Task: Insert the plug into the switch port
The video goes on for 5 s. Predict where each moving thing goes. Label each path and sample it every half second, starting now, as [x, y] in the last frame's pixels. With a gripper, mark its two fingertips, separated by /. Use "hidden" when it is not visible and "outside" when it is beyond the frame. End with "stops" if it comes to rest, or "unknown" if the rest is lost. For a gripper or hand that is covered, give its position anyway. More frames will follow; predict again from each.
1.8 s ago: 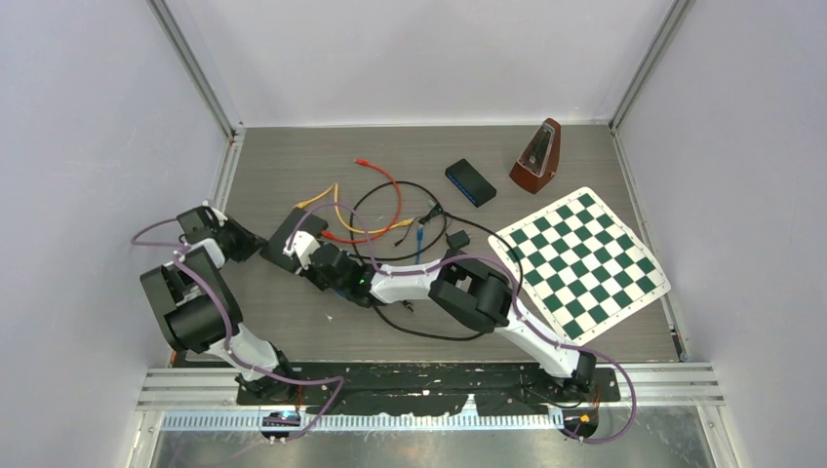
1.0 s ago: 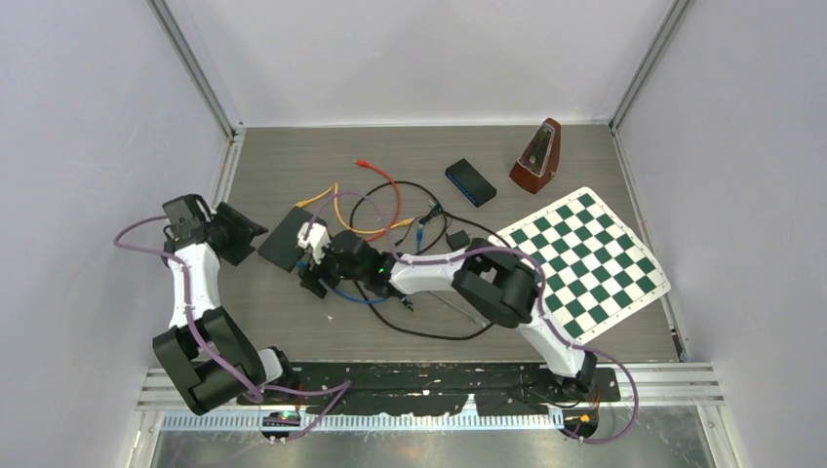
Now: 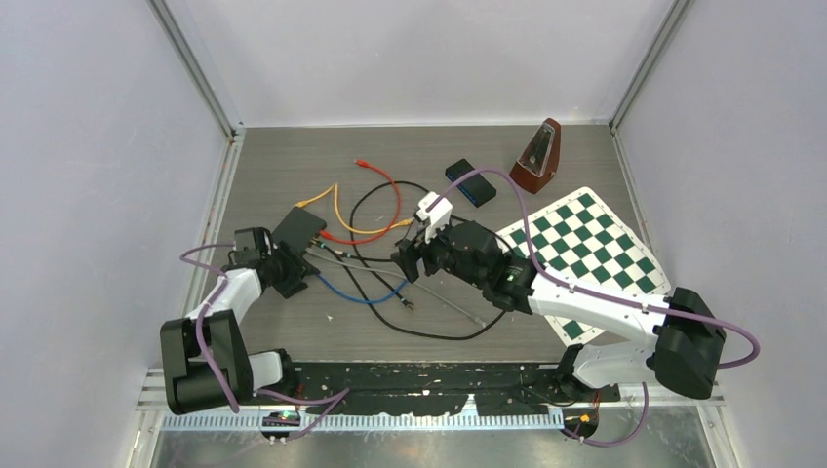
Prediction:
large black network switch: [295, 238] [294, 234] [289, 216] stops
gray network cable: [401, 281] [399, 280] [384, 274] stops
robot's left gripper: [306, 284]/[317, 271] [301, 265]/[304, 261] [291, 248]/[295, 242] [286, 236]/[315, 219] [316, 259]/[347, 263] [320, 277]/[352, 279] [306, 276]/[341, 279] stops
robot's right gripper: [392, 256]/[417, 234] [401, 261]/[426, 239] [408, 259]/[437, 238] [445, 237]/[482, 224] [468, 192]/[508, 184] [466, 195]/[497, 180] [455, 173]/[482, 159] [458, 188]/[480, 176] [467, 201]/[488, 190] [467, 191]/[492, 180] [435, 234]/[461, 219]

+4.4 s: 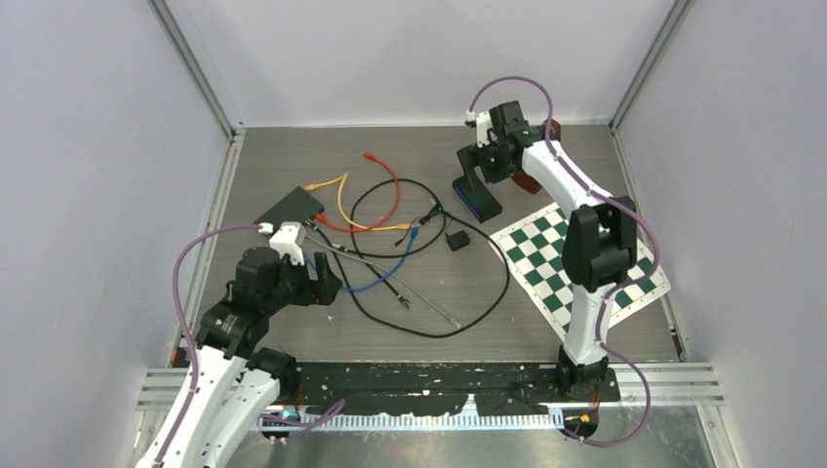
black power adapter with cord and plug: [457, 239] [457, 239] [457, 239] [457, 239] [468, 225] [483, 217] [485, 238] [476, 270] [477, 284] [478, 297] [478, 297]
robot's left gripper: [310, 278]/[341, 281] [311, 279]/[342, 282] [312, 279]/[343, 282] [312, 280]/[343, 282] [312, 280]/[343, 282] [314, 279]/[344, 282] [315, 279]/[345, 282] [315, 279]/[345, 282] [309, 276]/[340, 279] [286, 272]/[321, 272] [277, 273]/[313, 271]
robot's right gripper: [468, 190]/[495, 179] [435, 231]/[461, 216] [445, 243]/[472, 228] [448, 245]/[467, 234] [465, 239]/[482, 231] [484, 219]/[504, 211] [477, 224]/[497, 217] [471, 300]/[490, 296] [445, 280]/[467, 266] [416, 279]/[420, 262] [417, 280]/[414, 266]

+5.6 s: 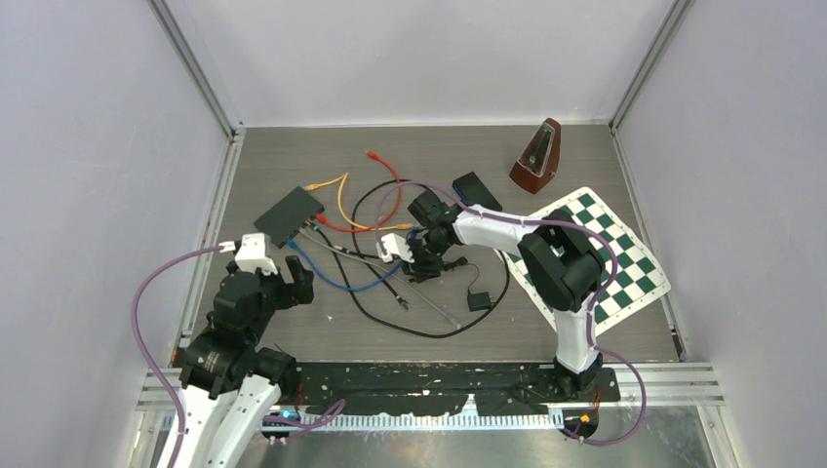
small black switch with blue ports: [477, 195] [477, 195] [477, 195] [477, 195] [477, 195] [477, 195] [477, 195] [467, 200] [456, 206] stops
black power adapter with cord and plug: [478, 297] [478, 297] [478, 297] [479, 297] [481, 290] [486, 277] [489, 269] [488, 265] [485, 264] [481, 265] [476, 267]
robot's left gripper: [275, 274]/[311, 271] [274, 274]/[311, 270] [272, 273]/[309, 270] [298, 270]/[327, 267] [338, 238]/[364, 235] [352, 225]/[378, 222] [385, 215]/[408, 212] [409, 212]/[430, 209] [409, 200]/[430, 196] [419, 179]/[438, 174] [432, 189]/[447, 185]
robot's right gripper: [418, 282]/[415, 272] [414, 280]/[413, 276] [415, 273]/[415, 272] [444, 228]/[444, 227] [497, 202]/[498, 201] [504, 197]/[505, 197] [493, 191]/[494, 191] [475, 195]/[476, 195] [475, 202]/[476, 202] [488, 224]/[488, 224] [476, 236]/[477, 235]

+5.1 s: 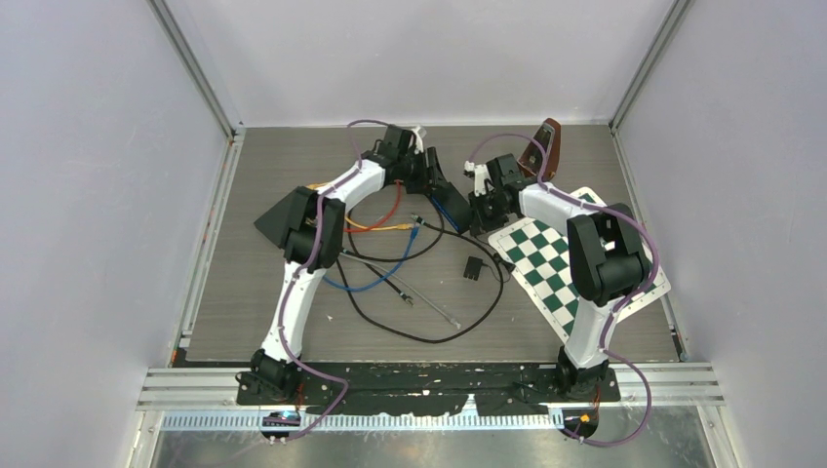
robot's right gripper: [473, 233]/[474, 233] [472, 236]/[473, 236] [479, 236]/[479, 235] [481, 235]/[482, 234] [487, 235]/[487, 235] [484, 229]/[484, 229] [477, 230]/[479, 228] [485, 228]/[492, 224] [484, 234]/[488, 231] stops

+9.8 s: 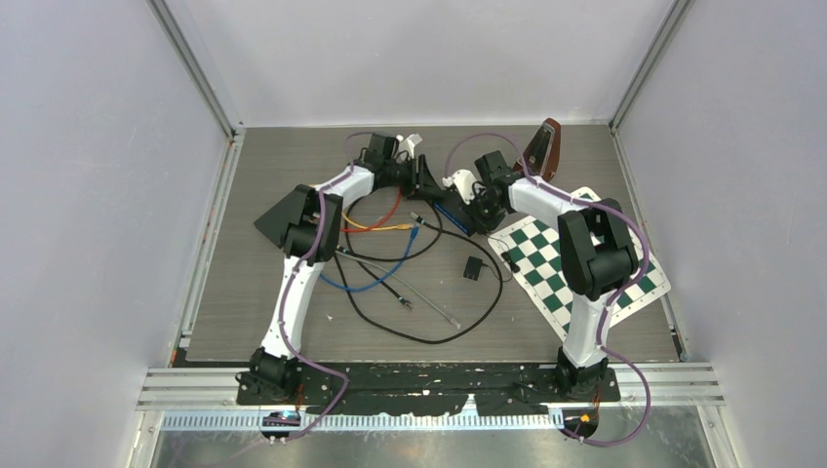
robot's left gripper: [440, 199]/[446, 196] [438, 201]/[444, 198] [427, 199]/[433, 196] [420, 194]/[428, 188] [422, 191]/[430, 186] [428, 194]/[434, 190] [428, 196]/[435, 193] [429, 198]/[435, 194] [424, 180]/[433, 174] [407, 172]/[419, 167] [369, 224]/[385, 223]
robot's right gripper: [478, 230]/[479, 230] [477, 229]/[478, 228] [473, 222]/[474, 221] [475, 214]/[482, 202] [477, 227]/[482, 216] [477, 222]/[478, 221] [476, 221]/[477, 220] [478, 217]/[479, 216] [473, 215]/[477, 209] [468, 206]/[488, 188] [458, 247]/[481, 240]

